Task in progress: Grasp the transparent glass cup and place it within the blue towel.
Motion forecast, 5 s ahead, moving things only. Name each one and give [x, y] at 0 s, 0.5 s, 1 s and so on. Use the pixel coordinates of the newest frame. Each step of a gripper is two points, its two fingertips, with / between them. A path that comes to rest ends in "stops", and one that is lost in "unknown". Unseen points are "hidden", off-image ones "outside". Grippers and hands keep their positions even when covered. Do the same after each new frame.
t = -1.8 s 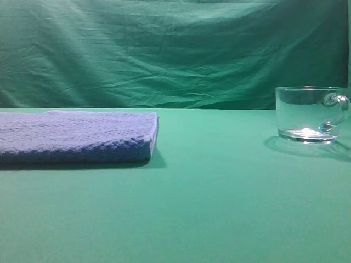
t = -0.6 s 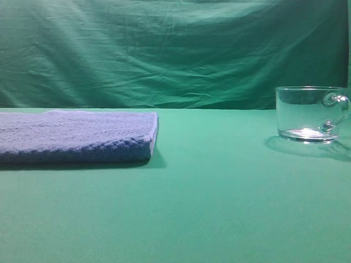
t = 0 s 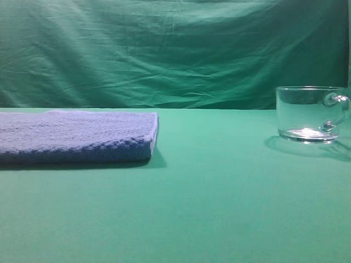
transparent glass cup: [310, 114] [310, 114] [310, 114] [310, 114] [310, 114] [308, 112] [276, 88] [136, 22] [45, 69] [12, 99] [8, 105]
black robot gripper: outside outside outside outside [310, 98]/[350, 96] [328, 127]/[346, 127] [300, 93]/[314, 92] [156, 17]/[169, 18] [62, 64]/[76, 66] [28, 103]/[42, 103] [27, 71]/[59, 76]

